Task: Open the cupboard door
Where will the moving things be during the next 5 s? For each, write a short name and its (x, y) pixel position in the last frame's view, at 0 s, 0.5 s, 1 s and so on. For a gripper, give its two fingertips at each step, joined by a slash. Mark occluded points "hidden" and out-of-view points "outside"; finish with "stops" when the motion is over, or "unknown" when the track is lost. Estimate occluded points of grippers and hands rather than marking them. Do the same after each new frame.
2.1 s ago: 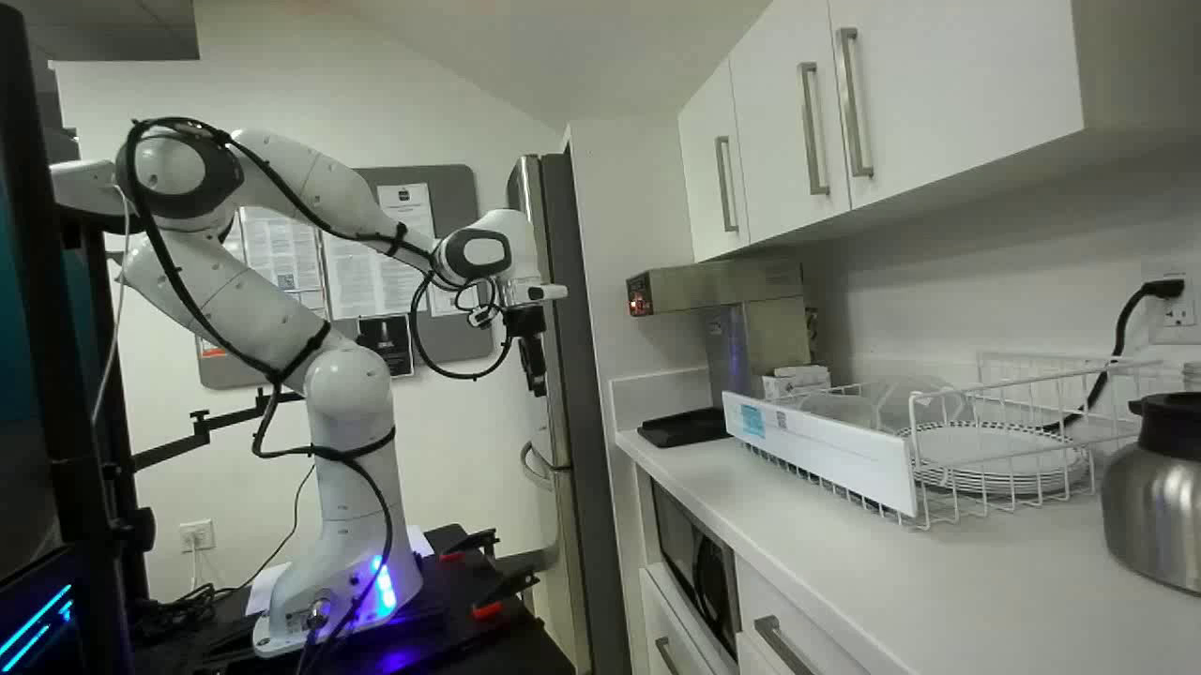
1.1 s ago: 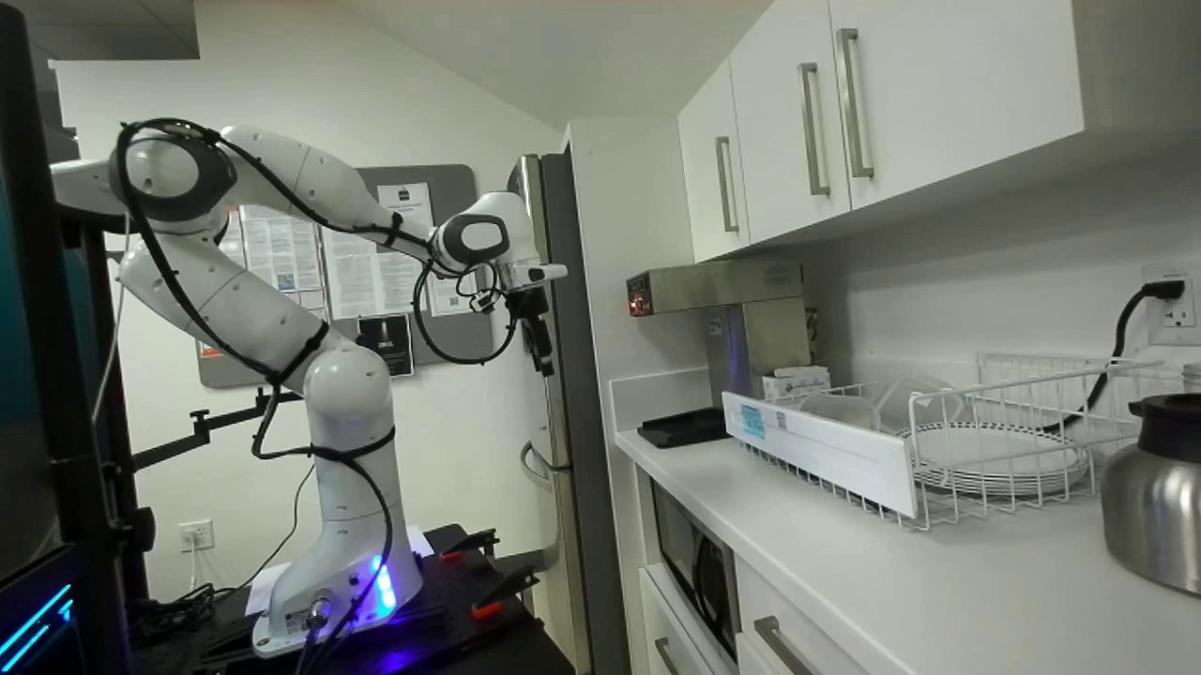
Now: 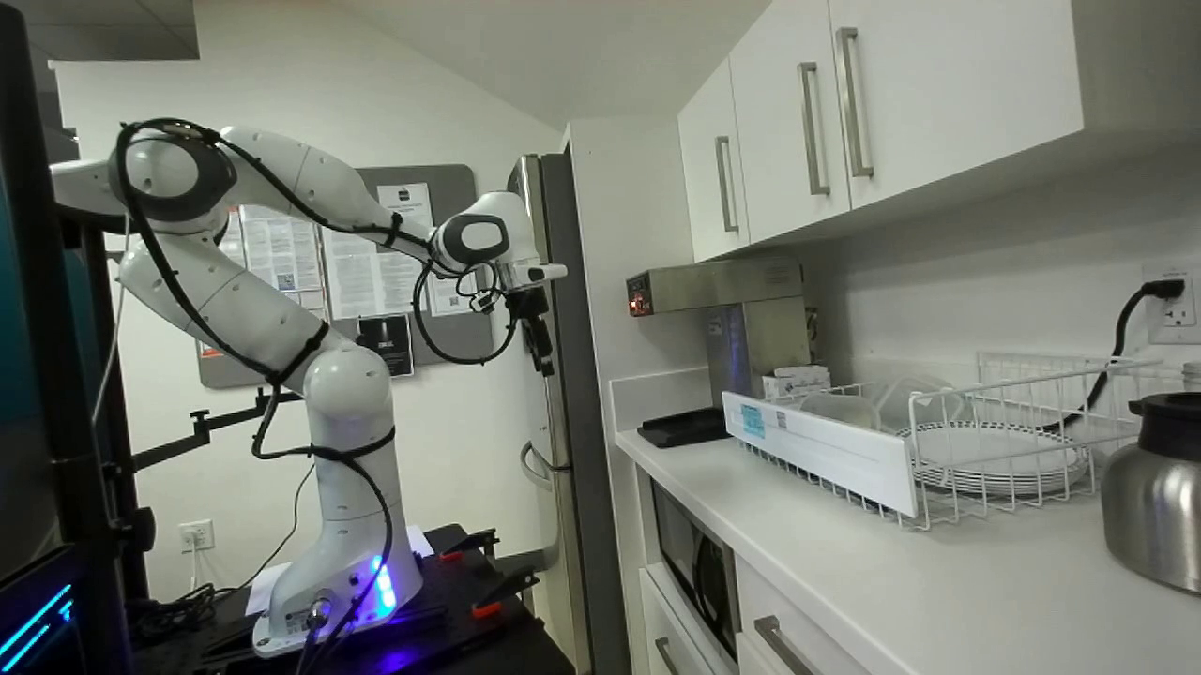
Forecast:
gripper: (550, 375)/(542, 370) (559, 376)/(550, 371) (596, 343)/(584, 341) (618, 312)/(605, 314) (624, 295)/(612, 298) (634, 276)/(622, 279) (653, 239)/(644, 245) (672, 219)/(664, 227) (700, 198)/(692, 209) (728, 171)/(719, 187) (751, 156)/(738, 174)

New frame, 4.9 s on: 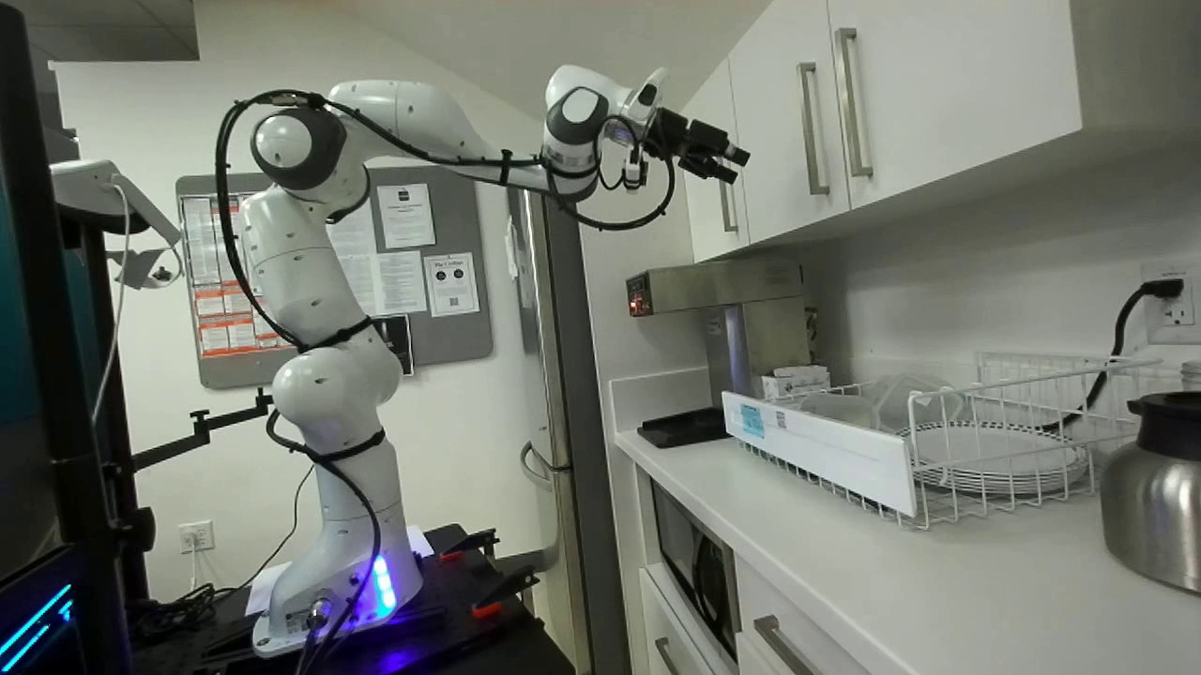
white cupboard door with metal handle: (788, 118) (788, 118) (788, 118) (788, 118) (788, 118) (788, 118) (788, 118) (788, 118) (788, 118) (783, 117) (762, 117)
gripper: (748, 160)/(735, 178) (767, 120)/(751, 141) (774, 99)/(757, 120) (794, 97)/(775, 120) (802, 109)/(782, 131) (819, 120)/(798, 141) (825, 128)/(803, 152) (828, 141)/(813, 156) (819, 151)/(814, 155) (810, 155)/(805, 159) (766, 163)/(761, 167)

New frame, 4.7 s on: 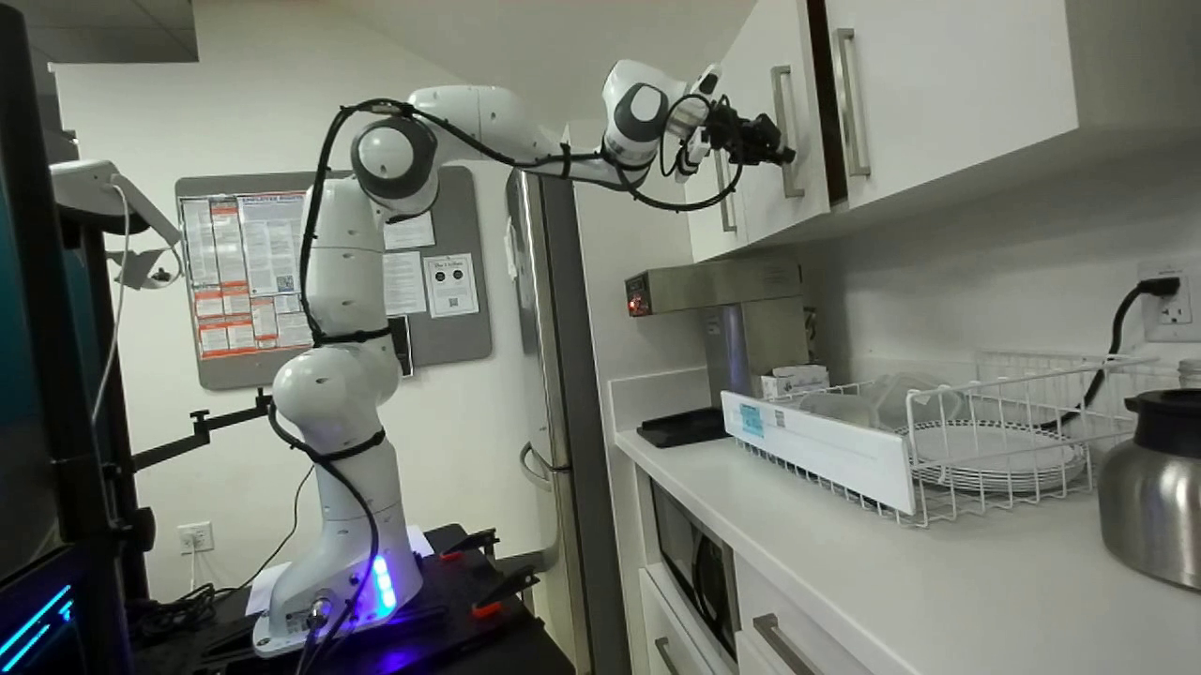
white cupboard door with metal handle: (779, 116) (747, 118) (721, 125) (699, 132) (690, 138) (678, 146) stops
gripper: (793, 158)/(788, 163) (743, 167)/(739, 172) (696, 178)/(694, 182) (668, 188)/(667, 191) (655, 193)/(654, 196) (635, 204)/(633, 208) (622, 223)/(621, 233) (573, 260)/(566, 286) (549, 251)/(530, 272) (503, 210)/(481, 234) (497, 189)/(485, 211)

